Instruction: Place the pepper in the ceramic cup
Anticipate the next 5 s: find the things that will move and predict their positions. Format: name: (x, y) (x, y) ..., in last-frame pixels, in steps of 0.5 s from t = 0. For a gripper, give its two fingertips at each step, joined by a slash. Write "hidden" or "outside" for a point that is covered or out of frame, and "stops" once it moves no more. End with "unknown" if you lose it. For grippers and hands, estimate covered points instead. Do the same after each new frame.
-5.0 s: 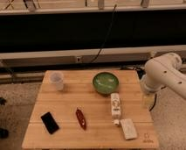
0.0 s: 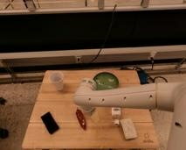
red pepper: (81, 119) (81, 118) (81, 118) (81, 117) (81, 116) (81, 116) (80, 115) (80, 114) (80, 113) stops
robot's right gripper: (95, 122)/(81, 107) (94, 125)/(80, 110) (94, 126)/(80, 113) (94, 127)/(80, 113) (94, 127)/(80, 114) (93, 128)/(79, 114) (90, 126)/(80, 116) (86, 122)/(84, 120) (86, 121)/(85, 120) (86, 116)/(85, 115) (86, 111)/(85, 110)

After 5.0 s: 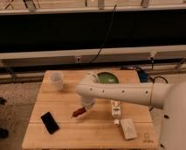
red pepper: (80, 112) (78, 109) (76, 105) (75, 102) (73, 98) (71, 95) (70, 91) (68, 88) (66, 85) (64, 81) (63, 78)
robot's right gripper: (86, 111)/(85, 110) (85, 106)/(85, 105) (85, 101)/(84, 100) (84, 97)/(83, 96) (82, 91)/(81, 91) (79, 87)/(78, 86) (76, 83)/(75, 82) (73, 80)/(71, 79) (72, 78)/(70, 77) (71, 77)/(69, 76) (69, 76)/(68, 75)

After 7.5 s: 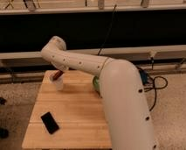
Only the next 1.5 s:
red pepper: (58, 74) (58, 71) stops
robot's right gripper: (64, 73)/(63, 72) (64, 69)/(63, 68) (66, 71)/(57, 66) (70, 72)/(53, 64)

